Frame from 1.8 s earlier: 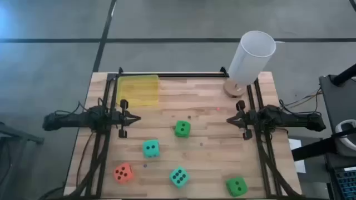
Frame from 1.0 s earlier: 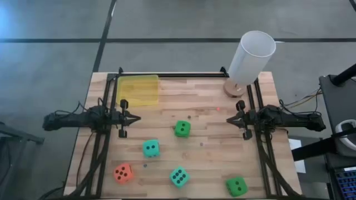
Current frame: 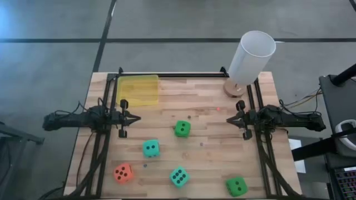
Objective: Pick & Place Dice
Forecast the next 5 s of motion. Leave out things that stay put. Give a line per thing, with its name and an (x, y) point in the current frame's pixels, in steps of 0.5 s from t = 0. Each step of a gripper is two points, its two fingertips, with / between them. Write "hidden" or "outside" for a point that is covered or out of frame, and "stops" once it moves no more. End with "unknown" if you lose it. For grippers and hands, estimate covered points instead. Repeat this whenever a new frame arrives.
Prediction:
robot's left gripper: (141, 118)/(141, 119) (141, 118)/(141, 119) (141, 118)/(141, 119) (141, 118)/(141, 119) (141, 118)/(141, 119) (141, 118)/(141, 119) (141, 118)/(141, 119) (141, 118)/(141, 119) (138, 117)/(137, 118) (140, 118)/(140, 119) (146, 126)/(145, 127)
robot's right gripper: (226, 122)/(226, 121) (226, 122)/(226, 121) (227, 123)/(226, 121) (238, 115)/(238, 114) (239, 111)/(239, 110) (226, 114)/(226, 112) (222, 116)/(222, 115) stops

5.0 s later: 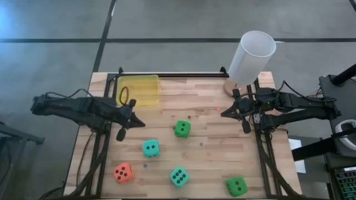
robot's left gripper: (146, 126)/(145, 127) (147, 139)/(147, 140) (147, 143)/(146, 144) (148, 143)/(148, 144) (149, 143)/(149, 144) (150, 142)/(150, 142) (149, 142)/(149, 143) (149, 143)/(149, 144) (147, 142)/(148, 143) (147, 142)/(148, 144) (148, 142)/(150, 153)

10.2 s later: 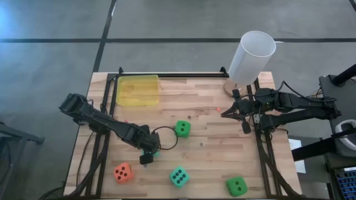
teal foam die: (151, 148) (151, 148) (150, 148) (150, 148) (150, 148) (150, 143) (151, 124) (142, 108) (134, 92) (130, 85) (128, 84)
robot's left gripper: (149, 140)/(151, 155) (149, 140)/(151, 155) (148, 140)/(151, 155) (148, 141)/(150, 154) (149, 140)/(151, 153) (149, 135)/(152, 148) (147, 116)/(154, 126) (137, 97)/(147, 103) (126, 84)/(138, 87) (121, 84)/(132, 84) (121, 83)/(133, 82)

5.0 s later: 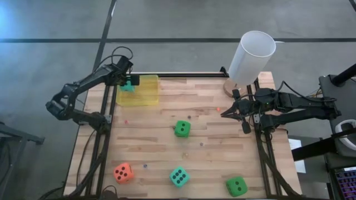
robot's right gripper: (221, 117)/(221, 116) (221, 117)/(221, 116) (221, 117)/(221, 116) (221, 117)/(221, 116) (221, 117)/(221, 116) (221, 117)/(221, 116) (221, 117)/(221, 116) (221, 117)/(221, 116) (213, 112)/(213, 110) (194, 105)/(194, 104) (188, 104)/(188, 103)

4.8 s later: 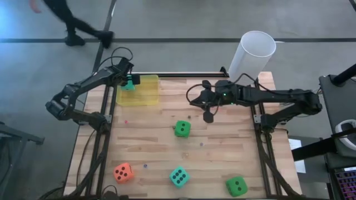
robot's right gripper: (190, 105)/(190, 104) (188, 104)/(188, 103) (187, 104)/(187, 103) (181, 106)/(181, 105) stops

